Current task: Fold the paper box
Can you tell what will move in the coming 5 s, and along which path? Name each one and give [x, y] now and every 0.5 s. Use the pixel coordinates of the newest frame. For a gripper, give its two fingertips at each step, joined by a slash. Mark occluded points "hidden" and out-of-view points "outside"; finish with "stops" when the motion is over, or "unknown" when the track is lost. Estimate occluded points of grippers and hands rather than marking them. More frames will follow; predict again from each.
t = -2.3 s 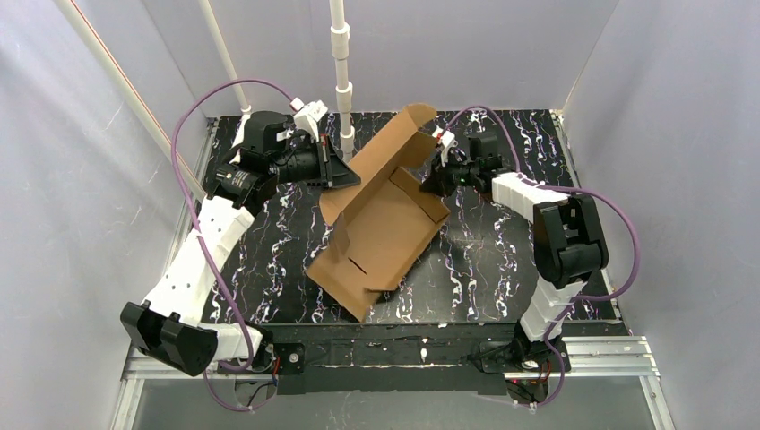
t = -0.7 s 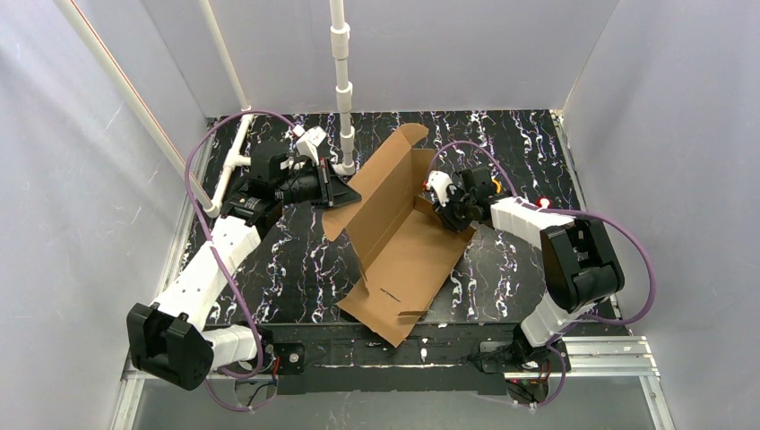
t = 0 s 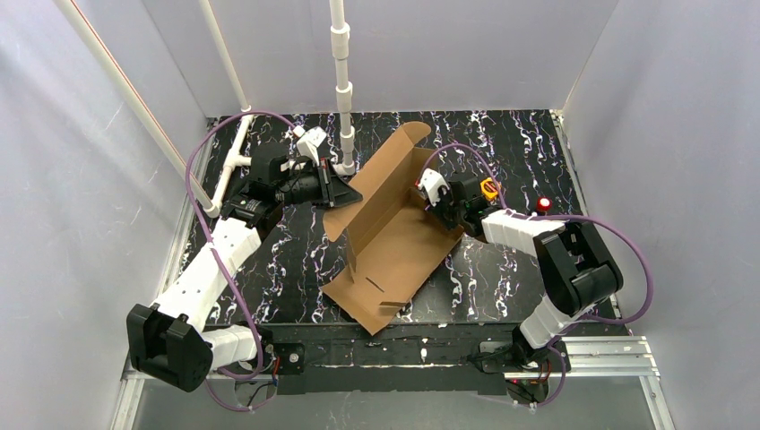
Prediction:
robot's left gripper: [361, 194]/[361, 194] [359, 193]/[359, 193] [358, 190]/[358, 190] [361, 186]/[361, 186] [361, 185]/[361, 185] [359, 184]/[359, 184] [370, 192]/[370, 192] [378, 196]/[378, 196] [377, 181]/[377, 181] [375, 183]/[375, 183] [371, 195]/[371, 195]
robot's right gripper: [437, 215]/[439, 213] [440, 220]/[455, 204] [439, 217]/[454, 197] [436, 220]/[449, 205] [452, 204]/[465, 190] [482, 232]/[482, 232] [456, 221]/[456, 221] [456, 211]/[457, 211] [458, 217]/[473, 198] [450, 217]/[463, 194] [445, 212]/[461, 190]

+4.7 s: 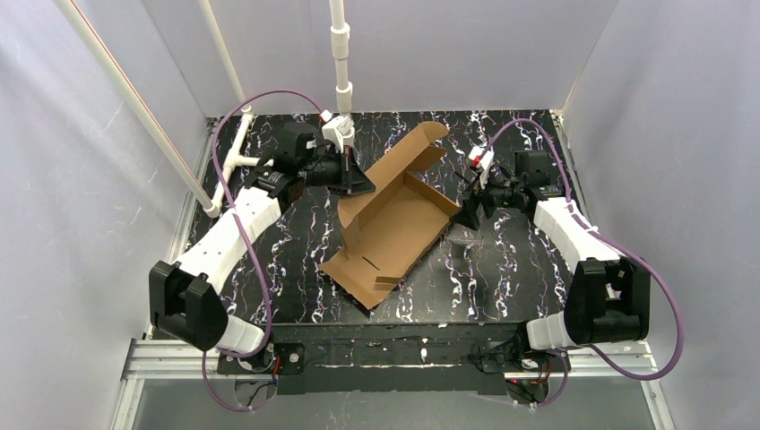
brown cardboard box: [392, 219] [389, 222] [386, 225] [384, 227] [388, 227] [397, 225] [405, 214] [409, 205] [410, 205] [410, 203] [406, 198]
robot's left gripper: [375, 185]/[375, 185] [371, 196]/[371, 196] [372, 198]/[372, 198] [373, 199]/[373, 199] [365, 193]/[370, 194] [314, 190]/[339, 190] [300, 217]/[326, 213] [311, 236]/[329, 230] [337, 212]/[363, 226] [348, 201]/[373, 214] [354, 192]/[356, 193]
robot's right gripper: [450, 217]/[463, 194] [442, 211]/[458, 190] [423, 200]/[438, 184] [426, 191]/[428, 189] [435, 193]/[436, 192] [444, 195]/[445, 194] [455, 191]/[456, 191] stops

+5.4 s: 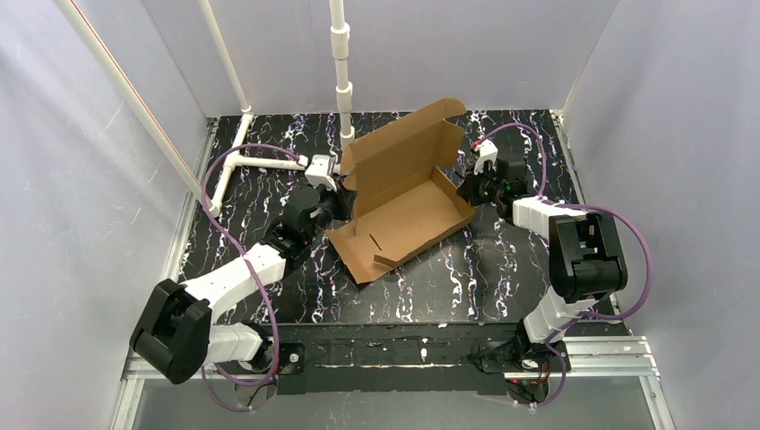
brown cardboard box: [403, 194] [397, 191] [394, 191] [395, 192] [395, 193] [395, 192] [392, 194] [388, 199] [388, 201] stops
robot's left gripper: [356, 190]/[356, 190] [347, 188]/[347, 188] [326, 187]/[339, 187] [315, 228]/[332, 221] [341, 235]/[343, 234] [352, 236]/[352, 236] [359, 229]/[359, 229] [352, 217]/[352, 217] [338, 221]/[340, 219] [321, 236]/[341, 230] [325, 208]/[334, 205]
robot's right gripper: [458, 190]/[459, 190] [457, 192]/[458, 192] [456, 193]/[457, 192] [459, 195]/[460, 194] [462, 207]/[464, 206] stops

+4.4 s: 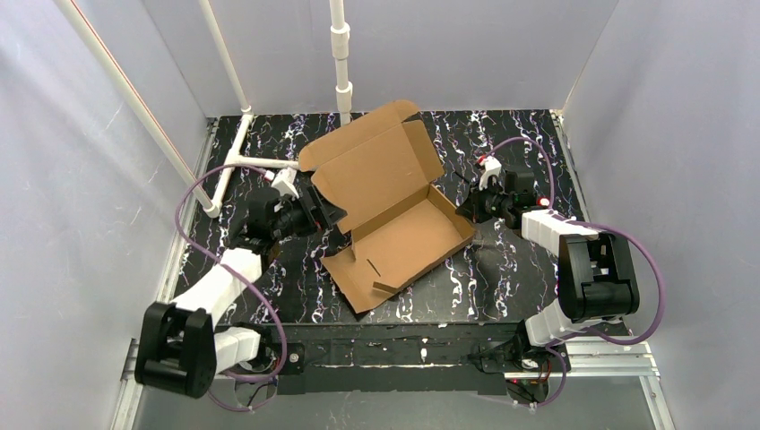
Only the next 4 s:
brown cardboard box: [387, 203] [386, 205] [398, 210] [404, 203] [409, 199] stops
robot's left gripper: [325, 218]/[345, 213] [331, 205]/[332, 205] [343, 208]/[343, 208] [349, 199]/[349, 199] [355, 184]/[355, 184] stops
robot's right gripper: [458, 210]/[459, 210] [459, 211]/[460, 210] [458, 216]/[471, 209] [457, 176]/[474, 155] [469, 152]/[480, 119] [469, 141]/[479, 105] [478, 137]/[495, 106] [473, 166]/[489, 144] [468, 145]/[469, 144]

